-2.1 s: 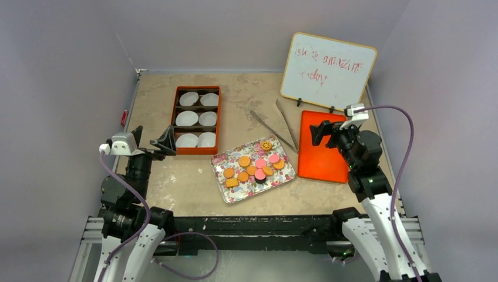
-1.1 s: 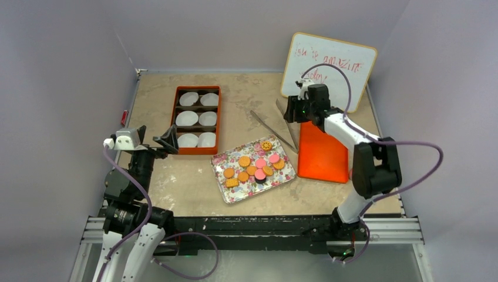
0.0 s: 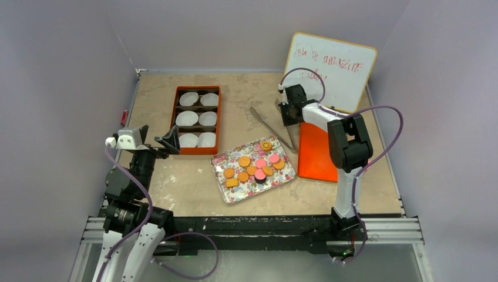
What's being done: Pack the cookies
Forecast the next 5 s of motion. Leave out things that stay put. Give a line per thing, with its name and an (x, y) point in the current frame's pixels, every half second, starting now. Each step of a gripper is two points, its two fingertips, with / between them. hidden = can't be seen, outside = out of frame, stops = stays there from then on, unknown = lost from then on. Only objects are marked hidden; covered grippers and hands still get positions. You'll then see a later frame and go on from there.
metal tongs: (278, 125) (274, 114) (272, 116) (272, 113) (270, 109) (266, 111) (263, 111) (259, 112) (257, 114) stops
robot's left gripper: (149, 124)/(177, 125) (164, 123)/(190, 128) (181, 125)/(204, 132) (207, 123)/(221, 129) (229, 123)/(237, 127) (247, 128)/(254, 130) (256, 128)/(260, 128) (261, 126)/(265, 126) stops
robot's right gripper: (285, 124)/(286, 123) (282, 113)/(282, 113) (277, 118)/(277, 118) (272, 114)/(273, 114) (268, 109)/(268, 109) (262, 112)/(262, 112) (258, 112)/(258, 112) (253, 113)/(253, 113) stops

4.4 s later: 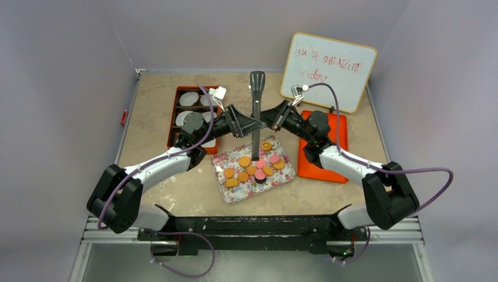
metal tongs: (256, 114) (255, 114) (255, 114) (253, 114) (251, 114) (241, 110) (226, 111) (219, 120) (217, 131) (221, 141) (224, 158)
robot's left gripper: (262, 123)/(266, 124) (262, 124)/(265, 125) (262, 124)/(264, 125) (261, 124)/(263, 124) (256, 124)/(259, 124) (245, 119)/(250, 119) (226, 118)/(233, 119) (216, 124)/(224, 126) (211, 132)/(222, 136) (217, 146)/(226, 150) (219, 163)/(229, 168)
robot's right gripper: (251, 114)/(251, 115) (252, 114)/(252, 115) (252, 114)/(252, 114) (251, 114)/(252, 114) (252, 114)/(254, 115) (257, 116)/(262, 116) (266, 122)/(279, 120) (276, 128)/(294, 127) (285, 128)/(306, 128) (289, 132)/(310, 131) (288, 133)/(309, 132)

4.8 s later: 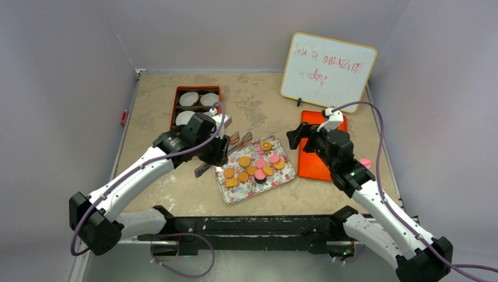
metal tongs: (223, 153) (227, 167) (229, 171) (232, 173) (232, 173) (232, 169) (226, 153) (210, 130) (193, 109) (189, 106) (188, 106)
robot's left gripper: (218, 157)/(227, 161) (217, 171)/(226, 176) (220, 171)/(230, 177) (224, 173)/(233, 180) (225, 174)/(232, 180) (224, 172)/(231, 177) (222, 159)/(228, 164) (209, 135)/(217, 139) (186, 112)/(194, 114) (181, 107)/(189, 108) (182, 109)/(189, 110)
robot's right gripper: (288, 132)/(309, 132) (287, 133)/(308, 133) (288, 134)/(309, 134) (288, 134)/(309, 134) (288, 134)/(309, 134) (295, 134)/(318, 134) (306, 136)/(330, 138) (309, 136)/(333, 138) (306, 139)/(330, 141) stops

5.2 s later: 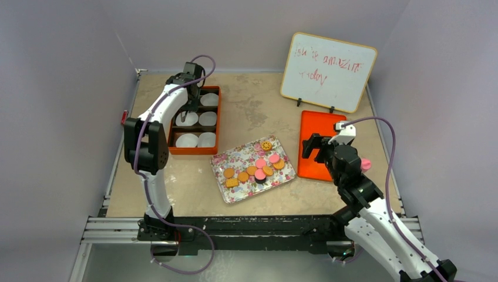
metal tongs: (188, 107) (188, 107) (188, 107) (193, 103) (208, 113) (226, 128) (242, 142) (252, 155) (254, 156) (254, 156) (252, 150)
robot's left gripper: (182, 110)/(189, 111) (182, 111)/(190, 113) (180, 110)/(190, 112) (183, 102)/(193, 104) (204, 113)/(212, 116) (223, 132)/(230, 136) (238, 147)/(245, 152) (243, 156)/(250, 162) (245, 158)/(252, 164) (247, 158)/(253, 163) (247, 153)/(252, 158)

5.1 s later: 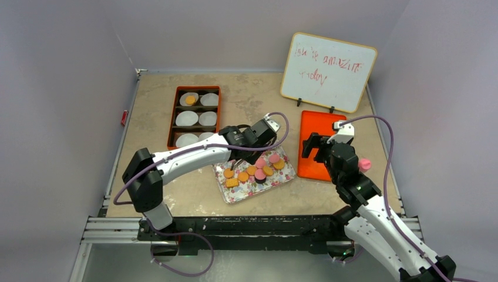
metal tongs: (251, 150) (229, 131) (210, 114) (203, 104) (203, 106) (204, 107) (205, 108) (209, 109) (213, 111) (225, 133) (246, 153)
robot's left gripper: (246, 152)/(252, 156) (226, 134)/(233, 138) (202, 116)/(209, 118) (195, 107)/(202, 109) (198, 110)/(204, 112) (199, 110)/(206, 112) (198, 110)/(206, 113) (197, 107)/(205, 109) (205, 109)/(214, 112) (219, 136)/(227, 140) (240, 154)/(247, 160)

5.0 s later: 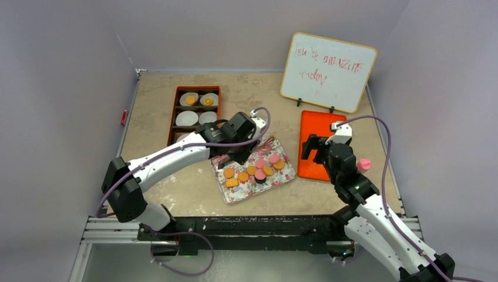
metal tongs: (246, 153) (254, 161) (257, 164) (259, 164) (259, 164) (257, 164) (257, 165) (255, 164) (248, 157) (227, 139) (198, 125)
round pink cookie: (274, 158) (274, 158) (274, 158) (274, 158) (274, 158) (274, 158) (274, 158) (272, 156) (266, 151) hidden hidden
robot's left gripper: (239, 153)/(246, 159) (247, 164)/(253, 171) (249, 166)/(255, 173) (250, 165)/(257, 173) (251, 163)/(258, 171) (249, 163)/(257, 170) (248, 166)/(255, 173) (249, 168)/(255, 173) (242, 160)/(247, 165) (221, 143)/(227, 146) (193, 127)/(200, 129)

